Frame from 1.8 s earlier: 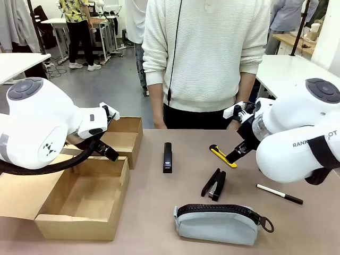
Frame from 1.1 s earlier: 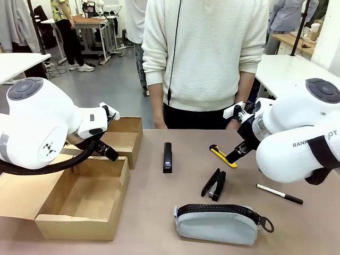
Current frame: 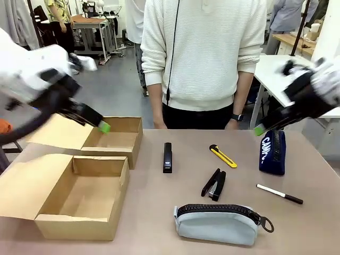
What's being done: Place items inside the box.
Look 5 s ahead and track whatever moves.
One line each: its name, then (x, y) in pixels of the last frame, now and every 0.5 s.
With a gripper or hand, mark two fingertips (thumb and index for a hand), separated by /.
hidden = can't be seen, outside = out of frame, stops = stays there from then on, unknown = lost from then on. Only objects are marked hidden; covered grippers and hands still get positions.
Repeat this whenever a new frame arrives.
navy blue pencil case: (273, 152) (273, 152) (273, 152) (273, 152) (273, 152) (257, 142) (231, 124) (188, 110) (148, 124) (115, 135) (116, 137)
hand on the left: (167, 131)/(162, 138) (167, 131)/(162, 138) (167, 131)/(162, 138) (166, 131)/(161, 138) (165, 131)/(160, 138) (178, 116)/(174, 125) (201, 91)/(197, 104) (186, 95)/(181, 106) (148, 110)/(138, 118) (117, 124)/(104, 130) (118, 133)/(105, 139)
hand on the right: (225, 131)/(228, 138) (225, 131)/(228, 138) (225, 131)/(229, 138) (223, 125)/(225, 132) (242, 132)/(249, 140) (254, 138)/(272, 145) (238, 119)/(260, 123) (204, 95)/(214, 114) (218, 115)/(224, 127) (228, 131)/(232, 138) (227, 130)/(230, 137)
robot's left gripper: (111, 132)/(91, 124) (5, 94)/(5, 111) outside outside stops
robot's right gripper: (271, 129)/(252, 134) outside outside outside outside outside outside outside (335, 191)/outside (331, 205)/outside (239, 179)/(243, 206)

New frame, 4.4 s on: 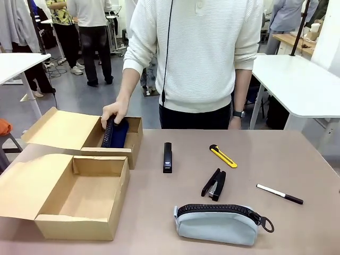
light grey pencil case: (218, 224) (218, 224) (218, 224) (218, 224) (218, 224) (218, 224) (219, 225) (223, 226) (229, 223) (216, 226) (114, 219)
yellow utility knife: (223, 156) (223, 156) (223, 156) hidden hidden hidden hidden hidden hidden hidden (222, 147)
hand on the left: (116, 123)/(104, 128) (118, 131)/(105, 137) (119, 136)/(105, 144) (134, 120)/(123, 130) (154, 115)/(150, 121) (152, 130)/(148, 137) (151, 130)/(146, 137) (154, 130)/(148, 137) (161, 131)/(157, 138) (165, 130)/(160, 137) (168, 128)/(163, 135)
hand on the right: (228, 131)/(232, 138) (227, 130)/(231, 137) (226, 130)/(229, 137) outside outside outside outside outside outside outside (218, 149)/(229, 151)
robot's right gripper: outside (247, 188)/(252, 215) (241, 175)/(248, 204) (221, 184)/(228, 213) (213, 205)/(218, 231) (212, 213)/(214, 226) (214, 216)/(215, 227) (218, 223)/(219, 225) (224, 214)/(223, 217) (218, 221)/(218, 224) (107, 208)/(103, 208)

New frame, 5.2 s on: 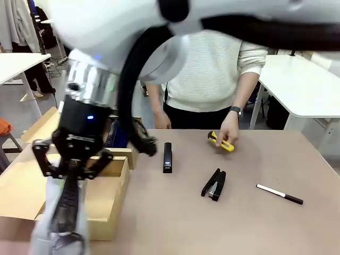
light grey pencil case: (64, 217) (55, 205) (61, 196) (68, 188) (73, 189) (78, 193) (85, 194) (89, 194) stops
yellow utility knife: (220, 141) (193, 110) (165, 124) (136, 137) (131, 142) (131, 144) (131, 145) (131, 145) hidden hidden hidden
hand on the left: (170, 128)/(165, 134) (192, 104)/(189, 115) (164, 116)/(161, 126) (137, 129)/(133, 137) (144, 130)/(139, 137) (159, 128)/(153, 135) (156, 129)/(152, 136) (152, 130)/(147, 137) (150, 130)/(146, 137) (150, 130)/(145, 137) outside
hand on the right: (218, 145)/(229, 146) (190, 109)/(193, 115) (208, 119)/(212, 125) (227, 129)/(231, 136) (228, 131)/(232, 138) (224, 131)/(229, 138) (220, 131)/(225, 138) stops
robot's right gripper: (67, 197)/(62, 197) (60, 191)/(55, 191) (78, 163)/(74, 162) (74, 172)/(71, 171) (79, 179)/(76, 179) (84, 182)/(81, 181) (92, 183)/(70, 179) (94, 184)/(69, 179) (94, 182)/(61, 176) (144, 188)/(105, 183) (150, 192)/(111, 187)

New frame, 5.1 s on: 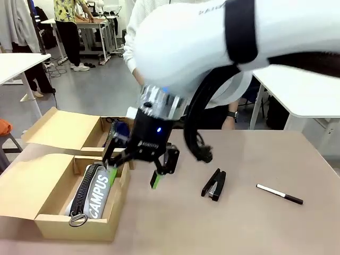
black stapler: (168, 158) (168, 155) (156, 140) (100, 122) (101, 132) (101, 140) stops
hand on the left: outside (180, 150)/(171, 160) (160, 138)/(152, 149) (110, 118)/(98, 126) (127, 111)/(118, 118) (163, 103)/(161, 109) (155, 129)/(150, 136) (149, 129)/(145, 136) (148, 129)/(143, 137) (154, 130)/(149, 137) (157, 130)/(152, 137)
hand on the right: (222, 131)/(226, 138) (223, 131)/(227, 138) (223, 131)/(227, 138) (222, 131)/(226, 138) (220, 131)/(224, 138) (218, 131)/(222, 138) (215, 131)/(219, 138) outside outside (255, 143)/(264, 152) (277, 185)/(293, 192)
robot's right gripper: (153, 184)/(116, 178) (236, 151)/(217, 125) (303, 149)/(313, 115) (304, 155)/(316, 122) (305, 154)/(317, 121) (306, 154)/(317, 121) (296, 154)/(301, 123) (219, 157)/(194, 136) (223, 160)/(197, 141) (227, 175)/(198, 163) (258, 221)/(215, 223)

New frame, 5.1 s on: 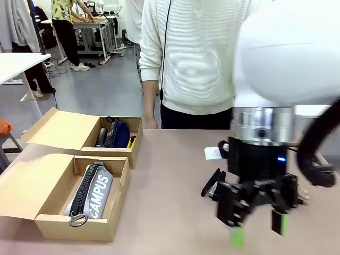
white marker with black cap: (279, 194) (275, 193) (222, 138) (194, 121) (177, 111) hidden hidden hidden hidden hidden hidden
hand on the left: (158, 130)/(153, 138) (160, 130)/(156, 138) (172, 127)/(166, 133) (171, 115)/(166, 121) (168, 109)/(163, 115) (159, 112)/(152, 118) (151, 115)/(142, 121) (161, 127)/(157, 133) (151, 130)/(146, 137) (148, 130)/(143, 137) (147, 130)/(142, 137)
hand on the right: (283, 196)/(300, 202) (269, 188)/(282, 205) (221, 139)/(222, 150) (201, 118)/(198, 128) (189, 105)/(183, 114) outside outside outside outside outside outside
robot's right gripper: (273, 231)/(231, 239) (320, 230)/(302, 239) (320, 198)/(301, 200) (299, 189)/(270, 184) (230, 165)/(198, 150) (227, 167)/(198, 154) (230, 182)/(204, 171) (228, 194)/(204, 184) (218, 194)/(209, 190) (216, 192)/(211, 189) (220, 192)/(209, 187)

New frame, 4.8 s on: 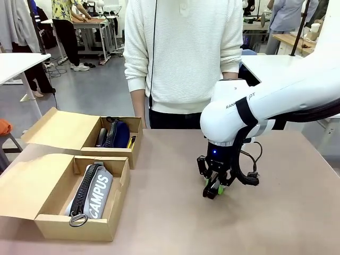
black stapler: (214, 184) (214, 174) (208, 180) (194, 175) (180, 171) (201, 186) (224, 205) (217, 202) (189, 186) (139, 182) (106, 188)
cardboard box with hinged lid: (96, 138) (96, 138) (96, 138) (102, 136) (108, 134) (112, 135) (113, 140) stops
hand on the left: (147, 130)/(142, 137) (147, 130)/(142, 137) (148, 130)/(143, 137) (136, 115)/(129, 121) (124, 100)/(114, 106) (127, 100)/(117, 102) (138, 113)/(133, 116) (143, 109)/(140, 114) (150, 119)/(146, 125) (153, 130)/(148, 136) (152, 130)/(147, 137)
hand on the right: outside outside (188, 104)/(187, 114) (154, 104)/(148, 118) (120, 105)/(109, 123) (113, 117)/(107, 132) (127, 137)/(131, 143) (141, 133)/(146, 138) (190, 126)/(194, 133) (219, 129)/(223, 135) (220, 131)/(225, 138)
robot's right gripper: (219, 193)/(209, 188) (218, 182)/(206, 177) (214, 187)/(197, 184) (206, 189)/(188, 189) (167, 175)/(149, 176) (209, 186)/(192, 183) (232, 212)/(215, 208) (221, 206)/(204, 203) (209, 200)/(192, 197) (136, 173)/(118, 173) (107, 198)/(90, 201)

